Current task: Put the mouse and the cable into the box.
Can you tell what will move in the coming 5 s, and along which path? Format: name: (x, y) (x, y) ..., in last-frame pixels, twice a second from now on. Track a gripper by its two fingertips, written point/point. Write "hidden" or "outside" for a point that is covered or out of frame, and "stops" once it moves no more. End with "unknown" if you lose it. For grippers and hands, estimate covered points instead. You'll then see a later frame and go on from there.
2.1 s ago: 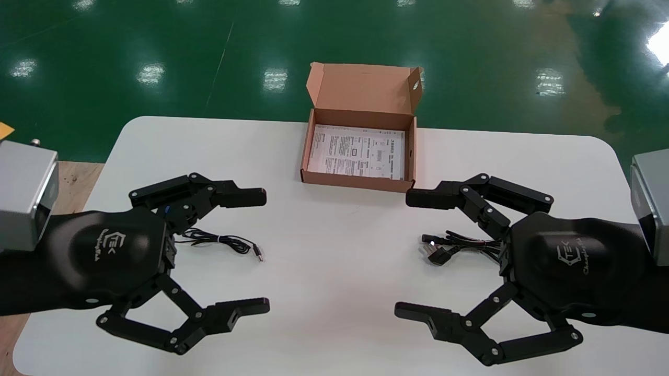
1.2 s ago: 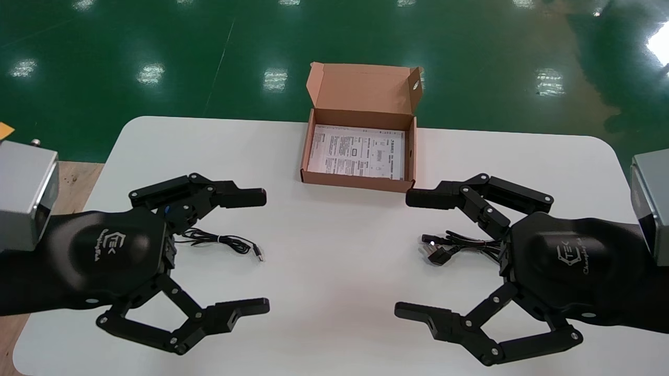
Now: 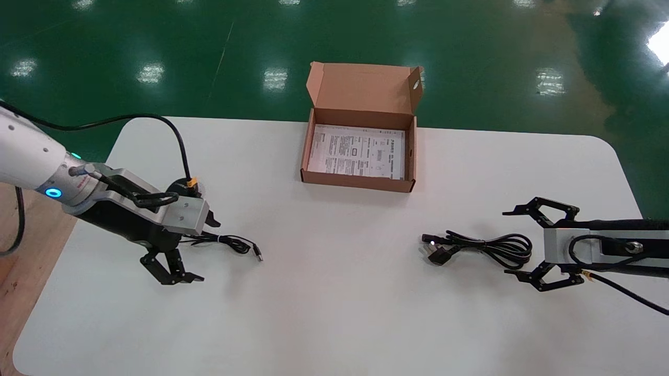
black wired mouse: (179, 196) (179, 196) (179, 196) (180, 195) (182, 193) hidden hidden hidden hidden (182, 172) (145, 115)
bundled black power cable: (477, 249) (477, 249) (477, 249) (477, 249) (477, 249) (477, 249) (477, 249) (477, 249) (475, 247) (476, 240) (459, 130)
robot's left gripper: (202, 274)/(218, 232) (203, 272)/(219, 232) (200, 285)/(217, 245) (199, 281)/(216, 242) (198, 249)/(214, 211) (201, 236)/(215, 200) (201, 231)/(215, 196) (202, 228)/(215, 198) (207, 222)/(214, 204) (208, 204)/(210, 199) (160, 80)/(160, 77)
robot's right gripper: (511, 260)/(510, 215) (494, 257)/(493, 215) (489, 256)/(489, 215) (490, 256)/(489, 215) (490, 256)/(489, 215) (490, 256)/(489, 215) (490, 256)/(489, 215) (488, 254)/(488, 217) (485, 247)/(485, 224) (486, 228)/(486, 220) (470, 130)/(471, 125)

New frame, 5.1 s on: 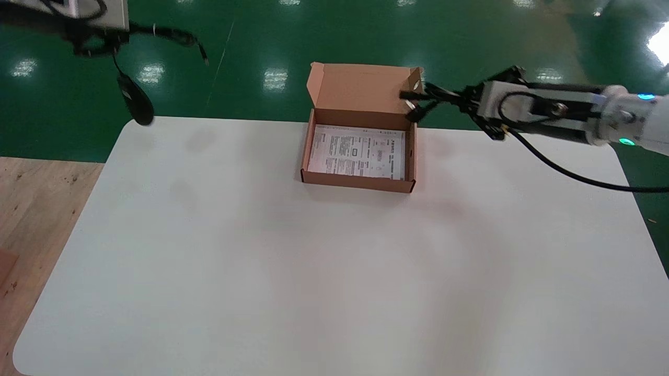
black wired mouse: (136, 100) hidden hidden hidden (268, 50) (341, 118) (359, 162) (355, 167) stops
bundled black power cable: (455, 103) (394, 109) (367, 133) (368, 148) stops
robot's left gripper: (150, 43)/(150, 40) outside outside outside outside (366, 60)/(366, 57) (352, 138)/(351, 136) (320, 153)/(319, 151) (330, 167)/(326, 159) (344, 184)/(331, 162) (331, 197)/(313, 158)
robot's right gripper: (455, 108)/(456, 103) (388, 90)/(389, 85) (375, 133)/(375, 128) (382, 124)/(383, 116) (483, 48)/(494, 23) (608, 31)/outside (611, 45)/outside (585, 55)/(620, 7) (555, 59)/(591, 14) (503, 67)/(541, 26) (460, 94)/(494, 50)

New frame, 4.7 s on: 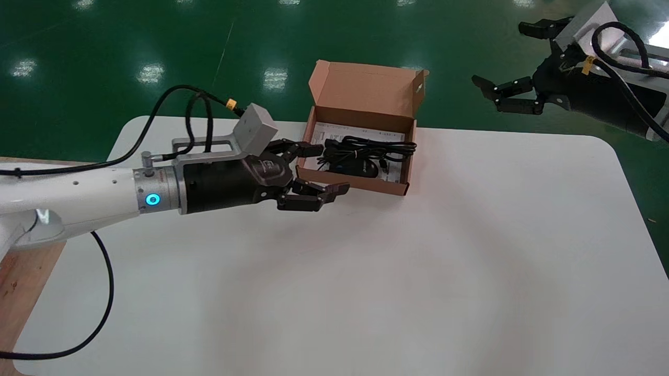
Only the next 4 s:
robot's left gripper: (342, 188)/(326, 160) (319, 207)/(302, 161) (274, 271)/(267, 195) (251, 318)/(253, 225) (256, 307)/(256, 218) stops
robot's right gripper: (485, 74)/(522, 33) (444, 116)/(475, 69) (414, 232)/(429, 162) (412, 314)/(415, 221) (412, 294)/(418, 208) (412, 288)/(419, 204) stops

